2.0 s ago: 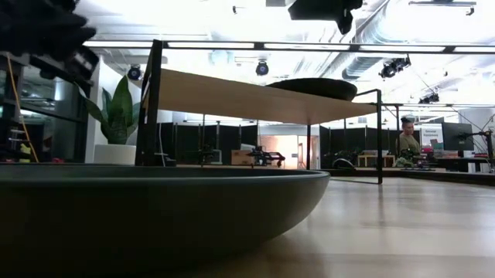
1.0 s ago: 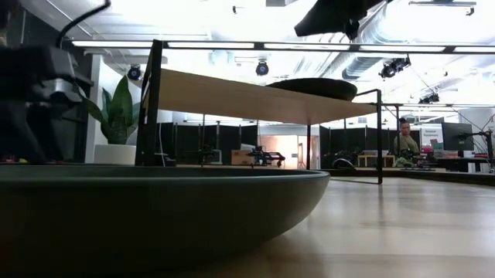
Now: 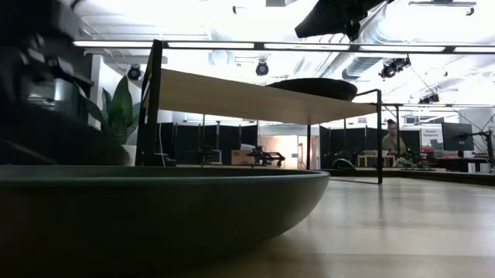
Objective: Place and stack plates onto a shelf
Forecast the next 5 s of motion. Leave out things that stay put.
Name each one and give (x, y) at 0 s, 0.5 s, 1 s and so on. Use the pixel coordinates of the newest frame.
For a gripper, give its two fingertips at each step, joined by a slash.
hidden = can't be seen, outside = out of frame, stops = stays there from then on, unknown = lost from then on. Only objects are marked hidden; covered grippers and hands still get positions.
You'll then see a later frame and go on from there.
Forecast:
dark plate 1: (50, 147) (119, 96) (188, 46) (250, 26) (291, 57) (303, 53) (306, 54) (309, 76) (304, 77) (304, 85) (304, 87)
robot's left gripper: (8, 123)/(8, 123) outside outside (229, 17)/(229, 17) (278, 50)/(278, 50) (280, 45)/(280, 45) (281, 49)/(281, 49) (289, 80)/(288, 80) (289, 73)/(288, 75) (270, 39)/(266, 44) outside
robot's right gripper: (296, 32)/(298, 35) (296, 32)/(297, 35) (293, 22)/(295, 25) outside outside outside outside outside outside outside outside

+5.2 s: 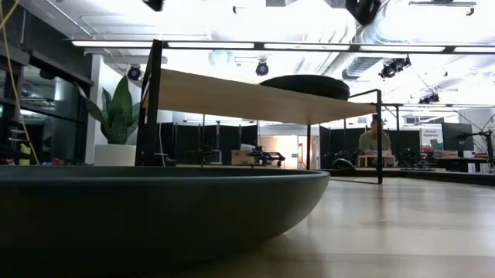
dark plate 2: (128, 215) (128, 215) (128, 215) (115, 214) (103, 213) (108, 199) (162, 120) (218, 26) (266, 21) (288, 35) (295, 62)
robot's right gripper: outside (318, 111)/(324, 120) (305, 151)/(321, 178) (283, 161)/(306, 195) (269, 147)/(292, 171) (261, 186)/(286, 210) (282, 191)/(282, 191) (302, 42)/(302, 42) outside (338, 60)/(338, 60) (335, 77)/(335, 77)

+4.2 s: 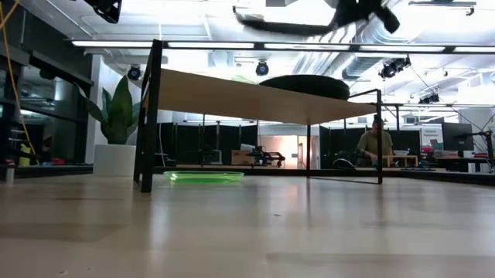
dark plate 2: (285, 19) (291, 46) (297, 73) (299, 82) stops
robot's right gripper: (326, 32)/(326, 32) (338, 69)/(338, 69) (335, 76)/(335, 76) (329, 74)/(339, 78) (331, 39)/(343, 48) outside outside/(324, 10) outside/(322, 6) stops

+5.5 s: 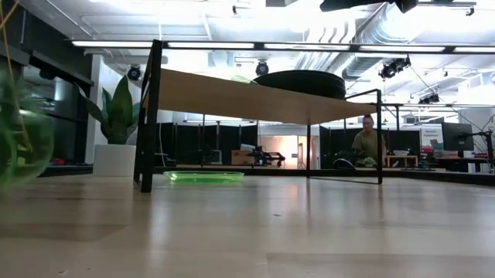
translucent green plate 1: (4, 130) hidden (207, 8) (216, 37) (225, 65) (223, 79) (220, 84) (220, 84) (220, 84) (218, 87) (215, 92)
robot's left gripper: outside outside outside (188, 53)/(188, 53) (194, 63)/(194, 63) (200, 64)/(197, 66) (188, 26)/(180, 26) outside outside stops
robot's right gripper: outside/(322, 7) outside/(322, 7) outside/(322, 7) outside/(324, 11) outside/(322, 13) outside/(322, 13) outside/(322, 17) (312, 132)/(327, 136) (230, 174)/(249, 172) (220, 154)/(237, 156) (222, 164)/(238, 166)

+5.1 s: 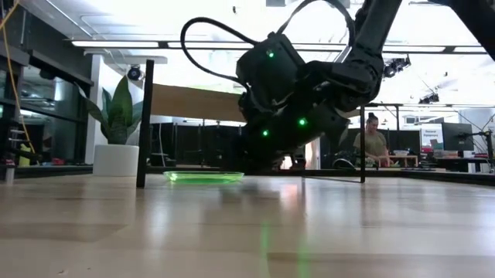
translucent green plate 2: (203, 177) (203, 177) (203, 177) (205, 177) (208, 176) (233, 181) (255, 186) (253, 186) (246, 186) (250, 190) (258, 197)
robot's right gripper: (221, 169)/(238, 170) (225, 180)/(242, 178) (220, 170)/(236, 173) (211, 161)/(227, 163) (197, 179)/(214, 179) (266, 191)/(280, 185) (302, 105)/(314, 108) (302, 156)/(317, 168) (278, 176)/(295, 187) (298, 175)/(298, 175) (318, 143)/(318, 143)

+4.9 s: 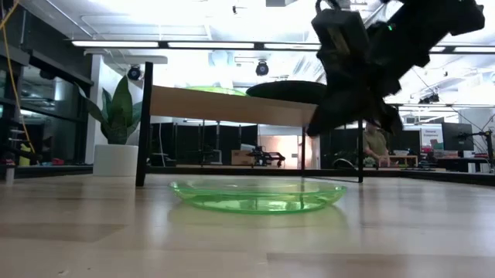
translucent green plate 2: (258, 197) (258, 197) (258, 197) (246, 185) (242, 201) (242, 201) (243, 201) (245, 198) (246, 190) (247, 184) (245, 181)
robot's left gripper: outside outside outside outside outside outside (145, 103)/(144, 103) (187, 187)/(187, 187) (188, 196)/(188, 196) stops
robot's right gripper: (307, 132)/(307, 132) (353, 142)/(358, 148) (317, 177)/(339, 200) (316, 203)/(317, 204) (312, 147)/(312, 147) (306, 146)/(307, 147) (310, 154)/(311, 154) (329, 172)/(329, 172) (306, 143)/(313, 152) (303, 146)/(320, 171) (301, 135)/(320, 167)

